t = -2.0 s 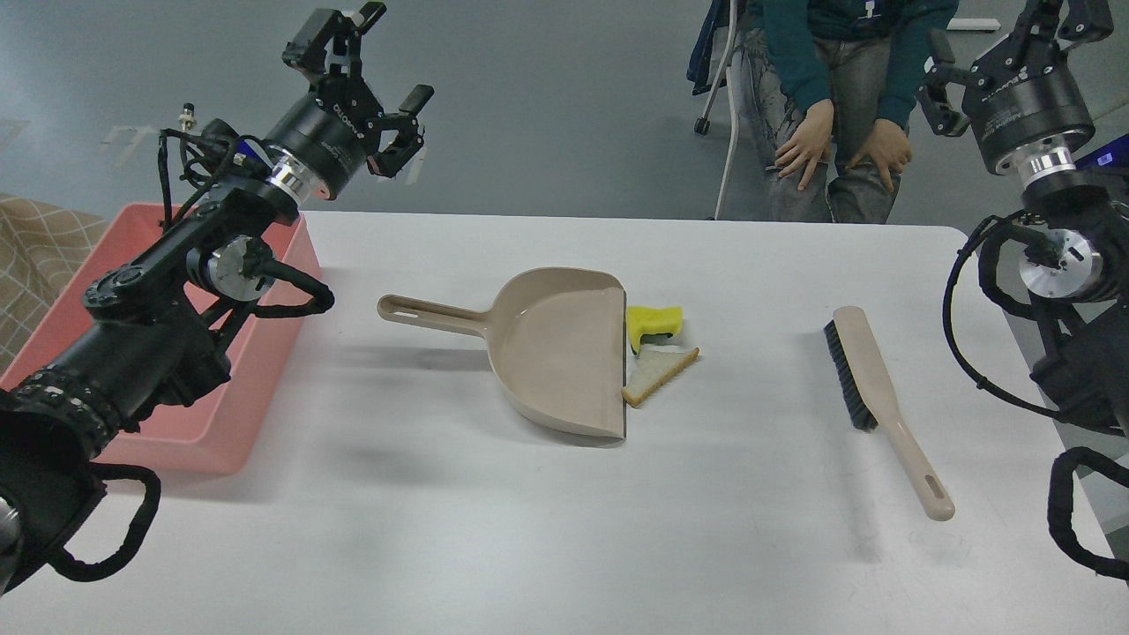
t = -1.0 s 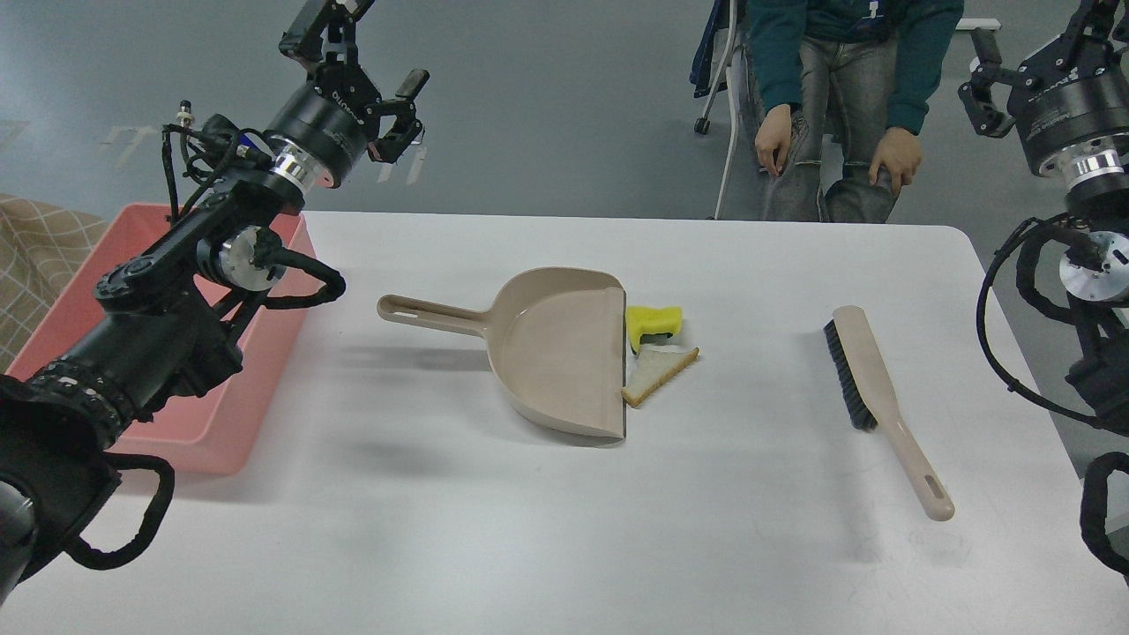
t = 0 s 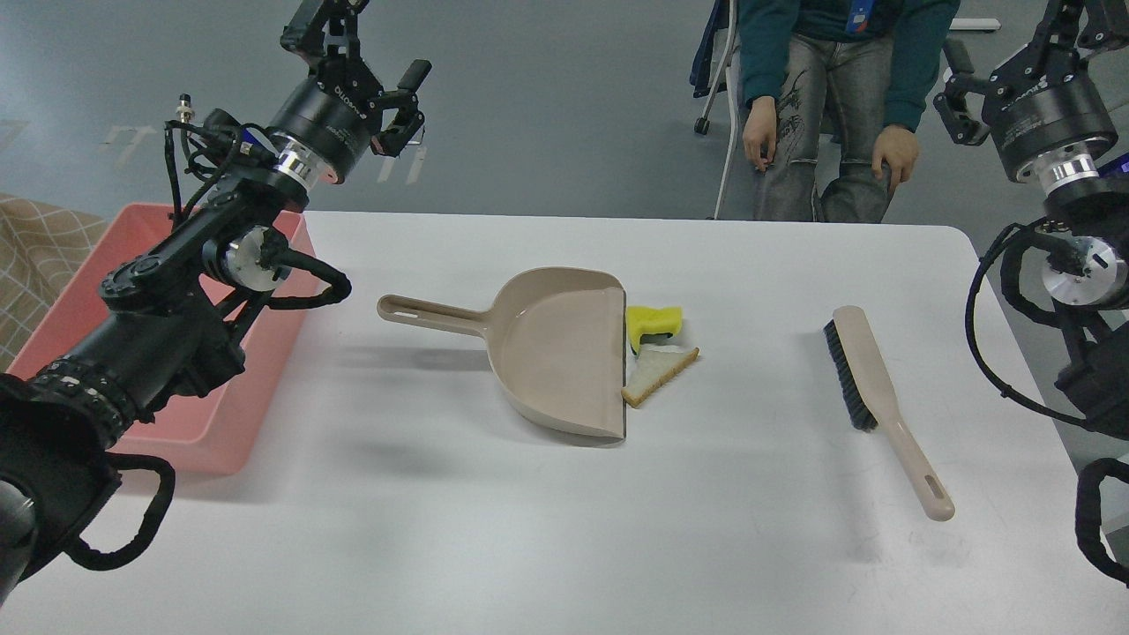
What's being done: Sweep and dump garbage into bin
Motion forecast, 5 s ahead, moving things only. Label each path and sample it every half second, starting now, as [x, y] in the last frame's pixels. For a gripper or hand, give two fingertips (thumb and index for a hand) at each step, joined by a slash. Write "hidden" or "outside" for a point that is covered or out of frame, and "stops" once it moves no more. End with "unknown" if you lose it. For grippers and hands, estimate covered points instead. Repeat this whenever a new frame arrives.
human hand on the left: [771, 157]/[762, 171] [784, 150]/[774, 166] [819, 147]/[814, 160] [828, 144]/[835, 157] [836, 142]/[854, 156] [831, 148]/[846, 166] [827, 153]/[837, 172] [826, 155]/[835, 174] [834, 150]/[845, 171] [833, 148]/[847, 164] [833, 146]/[849, 161]
human hand on the right: [877, 173]/[891, 192] [875, 173]/[890, 192] [865, 167]/[876, 188] [849, 152]/[844, 175] [834, 138]/[812, 164] [831, 146]/[815, 169] [832, 151]/[821, 173] [833, 153]/[824, 174] [833, 148]/[818, 171] stops
robot's left gripper: outside/[422, 61] outside/[425, 56] outside/[403, 55] [374, 115]/[365, 159] [406, 285]/[377, 301] [444, 306]/[418, 331] [455, 319]/[427, 345] [459, 319]/[427, 344] [466, 309]/[433, 334] [463, 310]/[429, 335] [459, 302]/[425, 328]

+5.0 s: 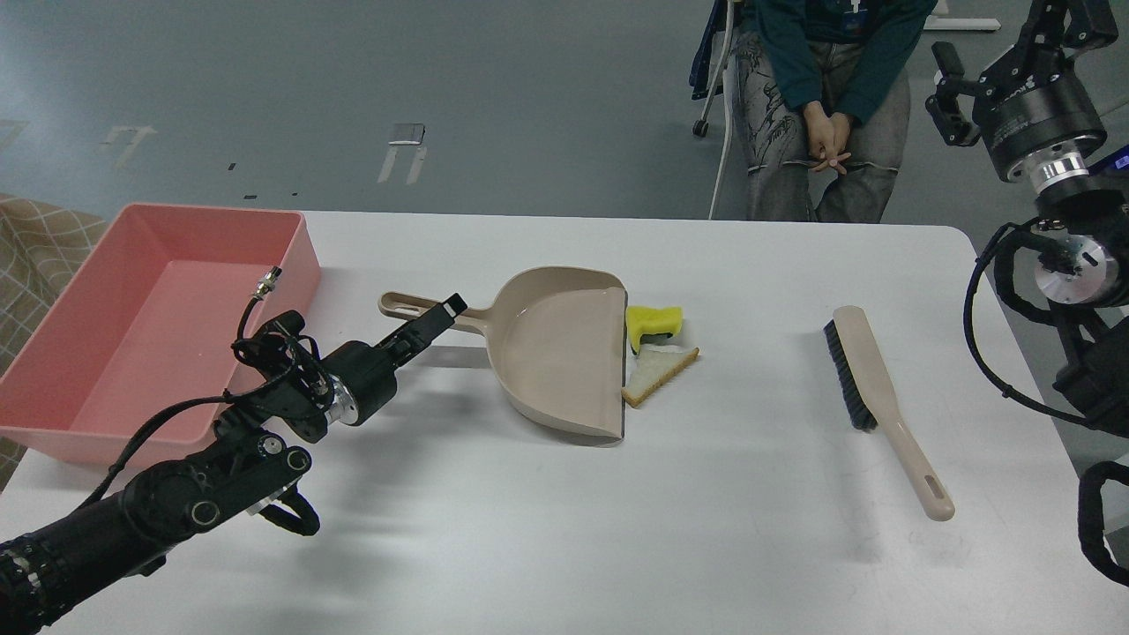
beige dustpan: [542, 344] [542, 344] [541, 344] [535, 347] [540, 339] [530, 329] stops
robot's left gripper: [459, 303]/[425, 329] [454, 298]/[425, 320] [448, 296]/[433, 307] [436, 301]/[436, 301] [442, 283]/[442, 283] [432, 268]/[432, 268] stops
robot's right gripper: outside/[946, 39] outside/[951, 38] outside/[952, 37] outside/[952, 37] outside/[952, 37] outside/[943, 54] [1007, 137]/[1010, 201] [1031, 357]/[1090, 379] [947, 421]/[1007, 437] [886, 431]/[941, 444] [884, 446]/[919, 454]

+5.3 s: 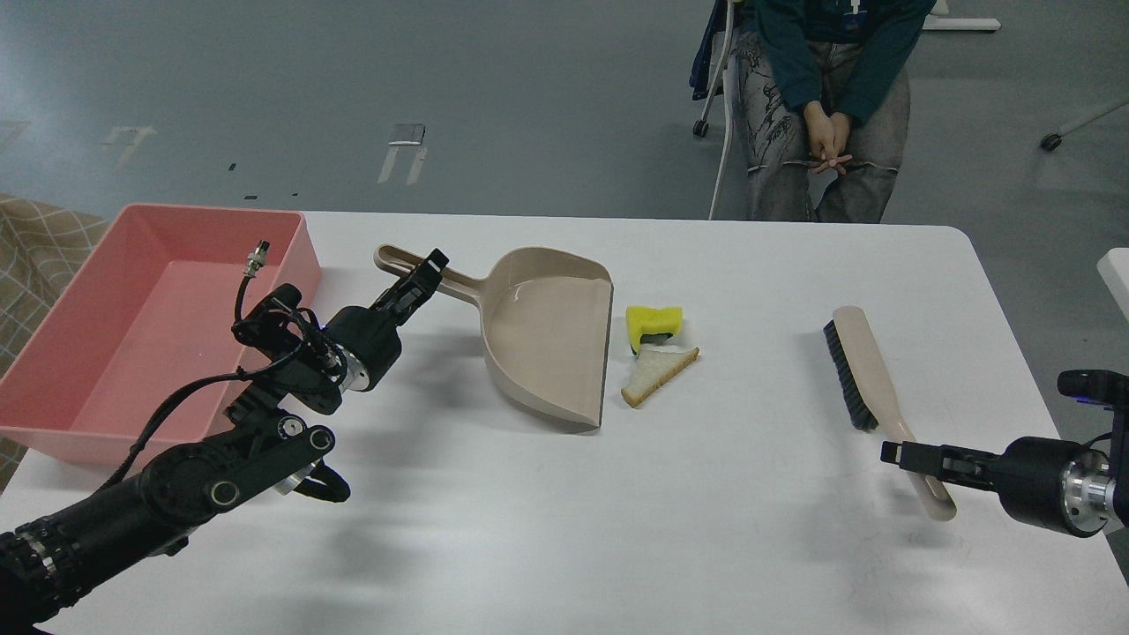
beige hand brush with black bristles: [878, 397] [878, 397] [873, 398] [878, 392] [868, 382] [824, 372] [751, 360] [666, 349] [606, 318] [593, 279] [702, 313]
yellow sponge piece: [654, 326] [654, 326] [654, 326] [654, 326] [654, 326] [654, 326] [649, 326] [605, 354] [570, 366] stops
triangular bread slice: [658, 370] [658, 370] [658, 370] [658, 370] [658, 370] [658, 370] [655, 371] [623, 394] [608, 392] stops
robot's right gripper: [883, 454]/[918, 463] [878, 450]/[911, 458] [887, 454]/[894, 455] [893, 456]/[893, 456] [904, 430]/[904, 430] [842, 433]/[842, 433] [774, 415]/[774, 415] [684, 409]/[684, 409] [617, 375]/[617, 375] [608, 323]/[608, 323] [735, 342]/[735, 342]

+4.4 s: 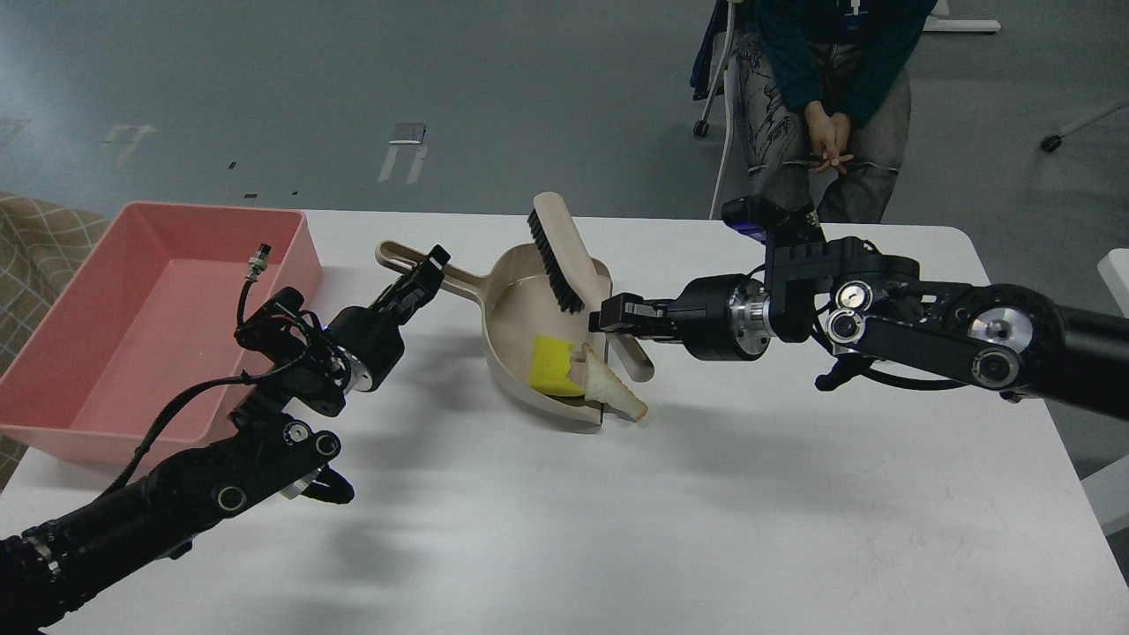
beige dustpan: [529, 323] [534, 322] [538, 322] [540, 323] [540, 325] [540, 327] [540, 328] [540, 328] [538, 327] [533, 307] [512, 246]
beige hand brush with black bristles: [580, 275] [690, 309] [758, 357] [742, 409] [707, 422] [686, 413] [651, 392] [616, 365] [650, 302] [751, 275] [815, 283]
yellow sponge piece: [558, 367] [561, 366] [563, 366] [565, 368] [566, 369] [565, 370] [551, 363] [534, 354] [532, 351] [528, 330] [506, 270]
triangular bread slice: [609, 385] [613, 386] [617, 387] [619, 388] [619, 388] [615, 386] [596, 381] [577, 378] [579, 376] [577, 353] [558, 290]
human hand on the left: [833, 146]/[849, 161] [833, 146]/[849, 161] [833, 146]/[849, 161] [833, 145]/[848, 162] [833, 143]/[847, 164] [839, 140]/[852, 162] [857, 133]/[867, 154] [880, 127]/[887, 147] [939, 138]/[942, 155] [973, 159]/[976, 176] [991, 182]/[996, 200]
human hand on the right: [834, 146]/[812, 168] [834, 146]/[812, 168] [834, 146]/[812, 168] [834, 145]/[812, 166] [835, 142]/[812, 164] [840, 138]/[817, 161] [859, 130]/[838, 156] [881, 124]/[862, 154] [933, 137]/[914, 165] [963, 162]/[943, 184] [980, 187]/[957, 206]
robot's left gripper: [437, 258]/[437, 258] [440, 257]/[440, 257] [449, 256]/[449, 256] [448, 257]/[448, 257] [448, 262]/[448, 262] [448, 268]/[448, 268] [447, 270]/[447, 270] [447, 269]/[447, 269] [444, 270]/[444, 270] [429, 255]/[429, 255] [408, 199]/[408, 199]
robot's right gripper: [599, 330]/[599, 330] [722, 337]/[722, 337] [787, 425]/[787, 425] [771, 467]/[771, 467] [729, 480]/[729, 480] [706, 467]/[706, 467] [671, 454]/[671, 454] [635, 420]/[635, 420] [663, 335]/[663, 335] [785, 326]/[785, 326] [835, 342]/[835, 342]

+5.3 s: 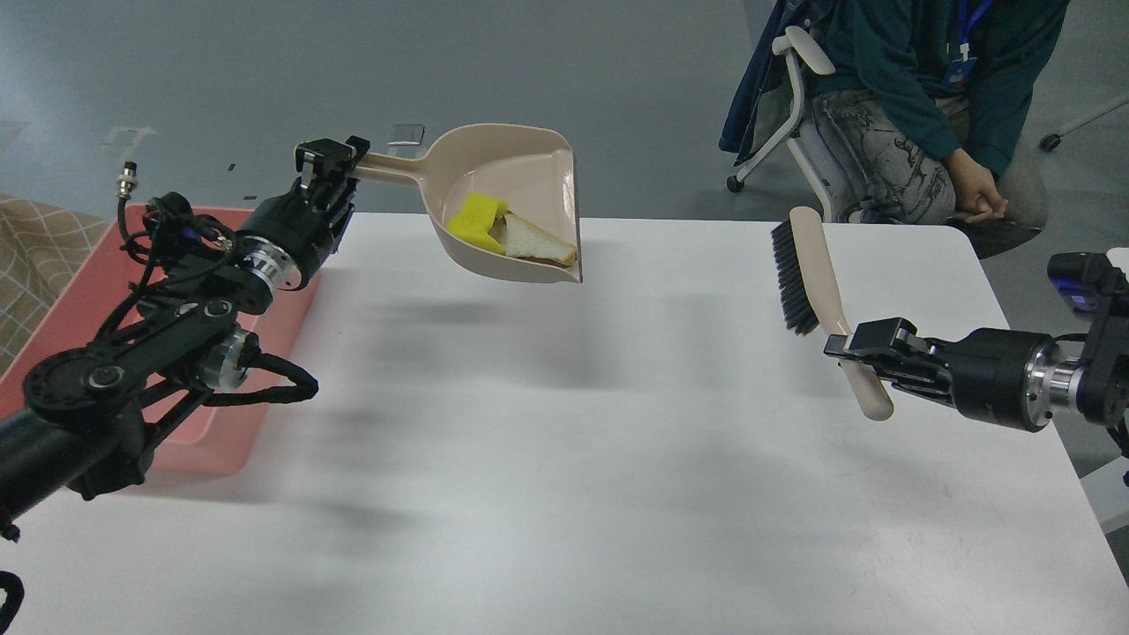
beige dustpan: [487, 198] [371, 177] [242, 181] [143, 183] [121, 200] [85, 246] [64, 270] [56, 267] [71, 212] [109, 123] [280, 106]
beige hand brush with black bristles: [822, 300] [816, 309] [813, 315] [810, 317] [801, 316] stops
yellow sponge piece: [478, 222] [361, 201] [230, 202] [133, 204] [109, 221] [80, 264] [126, 293] [225, 294] [251, 296] stops
triangular bread slice: [534, 242] [424, 221] [302, 214] [207, 215] [185, 241] [150, 289] [182, 334] [226, 337] [236, 335] stops
human hand on the left: [995, 194]/[1000, 212] [976, 206]/[979, 227] [976, 201]/[981, 222] [981, 199]/[988, 221] [994, 193]/[1003, 217] [976, 203]/[983, 226] stops
human hand on the right: [986, 198]/[963, 219] [976, 203]/[964, 227] [976, 201]/[960, 225] [979, 202]/[967, 231] [987, 206]/[982, 239] [976, 205]/[967, 231] stops
robot's left gripper: [359, 150]/[359, 150] [220, 117]/[220, 117] [90, 137]/[90, 137] outside outside outside outside outside outside outside [124, 64]/[124, 64]
robot's right gripper: [835, 353]/[835, 353] [830, 364]/[830, 364] [827, 369]/[827, 369] [823, 371]/[823, 371] [815, 370]/[815, 370] stops

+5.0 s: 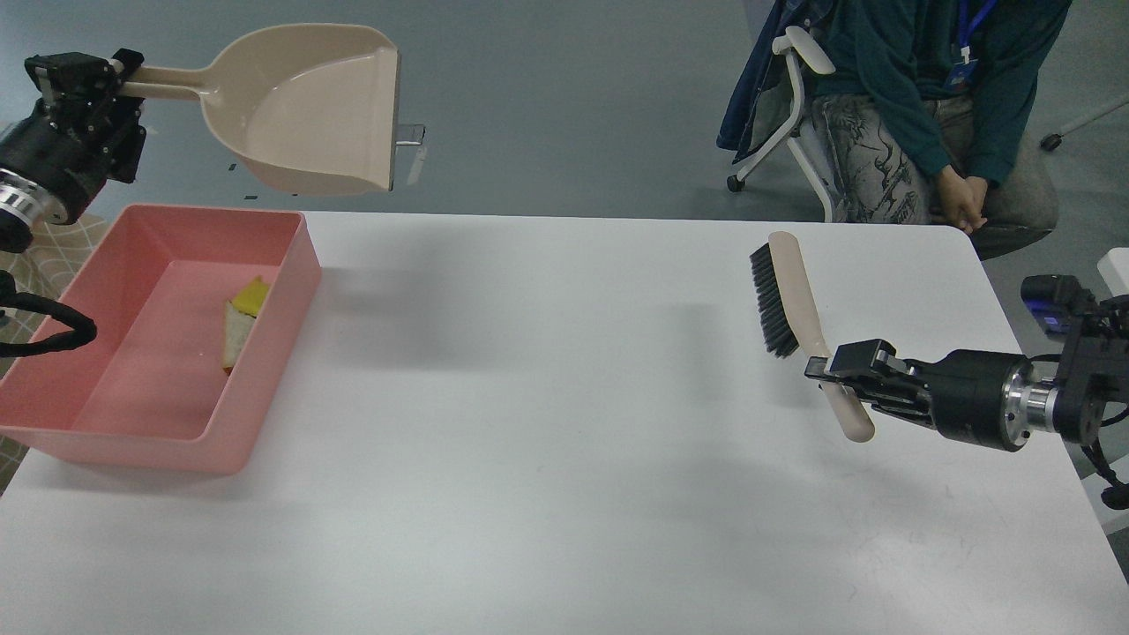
beige dustpan: [286, 106] [437, 192] [499, 270] [526, 300] [535, 322] [538, 328] [534, 329] [531, 334] [528, 338] stops
robot's left gripper: [128, 65]/[128, 65] [309, 131]/[309, 131] [398, 196]/[398, 196] [440, 221]/[440, 221] [441, 249]/[441, 249] [441, 256]/[441, 256] [440, 246]/[430, 264] [439, 241]/[417, 279] [437, 262]/[415, 300] [435, 283]/[413, 320] [415, 296]/[394, 333]

